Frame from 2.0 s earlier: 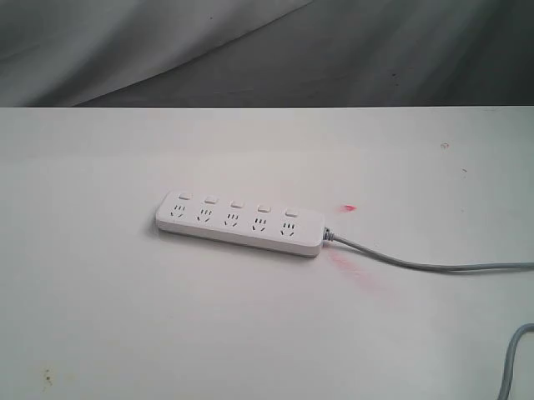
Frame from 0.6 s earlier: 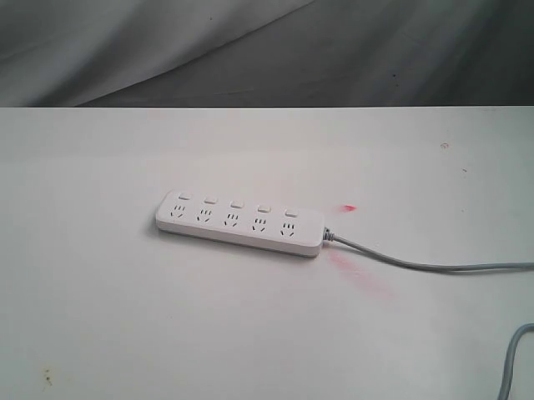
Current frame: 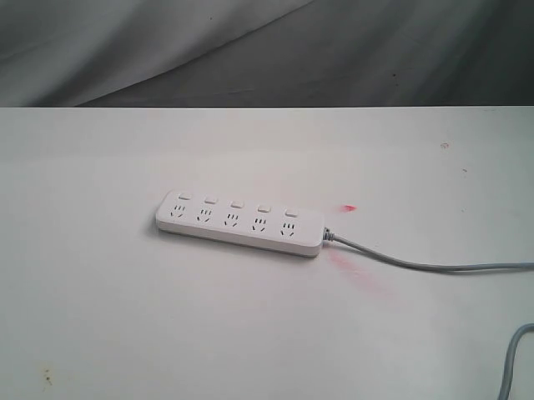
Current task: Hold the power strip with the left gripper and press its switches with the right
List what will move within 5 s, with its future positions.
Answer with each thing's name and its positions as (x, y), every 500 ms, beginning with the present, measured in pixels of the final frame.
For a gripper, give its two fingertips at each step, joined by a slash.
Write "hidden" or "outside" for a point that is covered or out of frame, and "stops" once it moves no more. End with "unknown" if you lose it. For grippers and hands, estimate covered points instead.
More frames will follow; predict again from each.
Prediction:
robot's left gripper: outside outside (114, 124)/(114, 124) (145, 200)/(145, 204) (148, 167)/(154, 217) (176, 161)/(172, 213) (182, 173)/(177, 221) (180, 203)/(174, 246) (180, 202)/(175, 241) stops

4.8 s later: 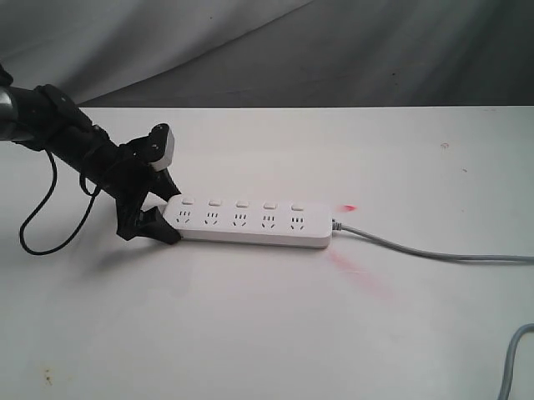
robot's right gripper: outside outside outside outside (513, 199)/(513, 199) (333, 123)/(333, 123) (257, 156)/(257, 156) (209, 153)/(209, 153) (181, 180)/(193, 161) (179, 187)/(193, 164) (180, 189)/(193, 166)

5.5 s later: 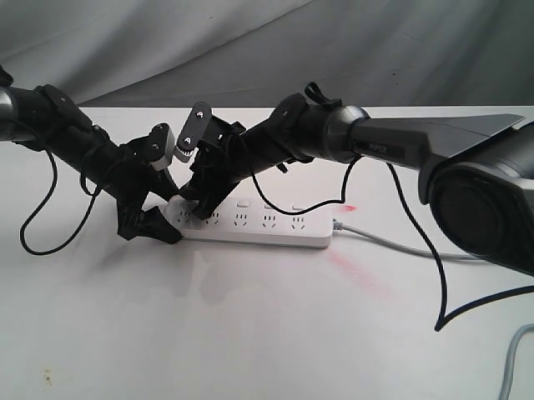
robot's right gripper: (182, 195)/(193, 170) (185, 202)/(194, 177) (186, 191)/(194, 164) (204, 193)/(210, 167) (208, 192)/(213, 166) (210, 194)/(216, 168) (209, 194)/(215, 168) (208, 191)/(214, 164) (210, 196)/(215, 170) (211, 202)/(217, 177) (210, 200)/(217, 175)

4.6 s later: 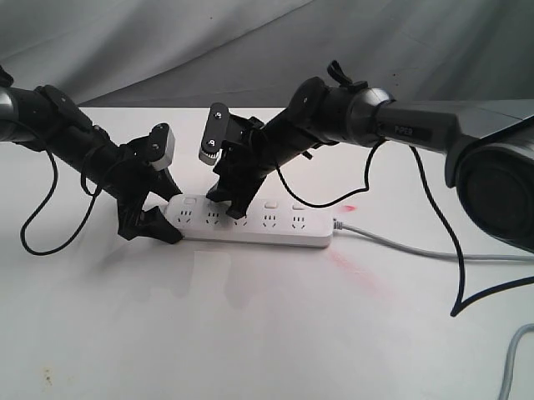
robot's right gripper: (211, 202)/(217, 177) (209, 199)/(216, 173) (232, 186)/(238, 161) (239, 201)/(247, 177) (236, 207)/(245, 184) (245, 206)/(254, 184) (248, 192)/(257, 169) (262, 194)/(269, 171) (263, 198)/(271, 175) (263, 204)/(270, 182) (269, 206)/(277, 185)

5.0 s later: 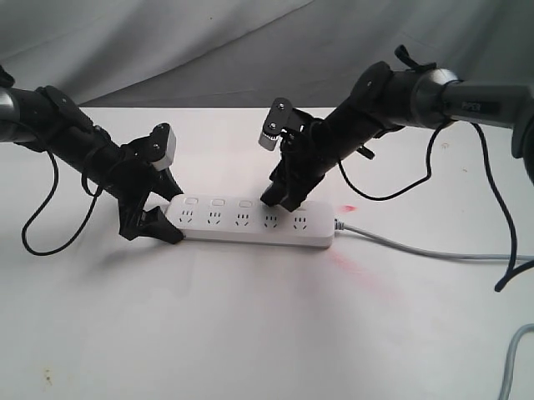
robot's right gripper: (269, 206)/(277, 185) (273, 203)/(281, 182) (299, 203)/(307, 181) (298, 202)/(307, 180) (291, 206)/(300, 185) (292, 210)/(302, 189) (293, 213)/(303, 192) (294, 219)/(305, 200) (294, 207)/(306, 188) (305, 159)/(310, 149) (344, 120)/(344, 120)

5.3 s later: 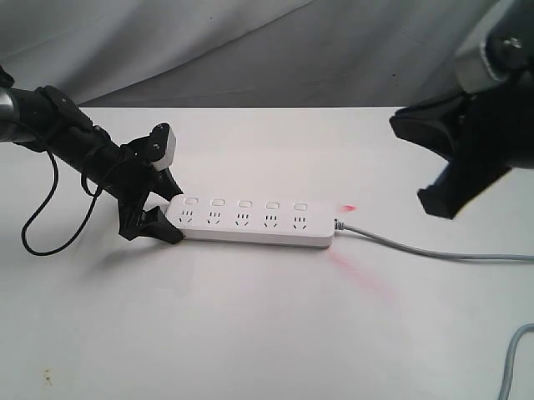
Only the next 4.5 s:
robot's left gripper: (184, 206)/(180, 241) (184, 206)/(180, 241) (184, 206)/(180, 241) (184, 206)/(180, 241) (184, 206)/(180, 241) (184, 206)/(180, 241) (184, 206)/(180, 241) (184, 206)/(180, 241) (184, 205)/(180, 241) (163, 197)/(175, 236)
robot's right gripper: (405, 124)/(405, 124) (459, 122)/(459, 122) outside outside outside outside stops

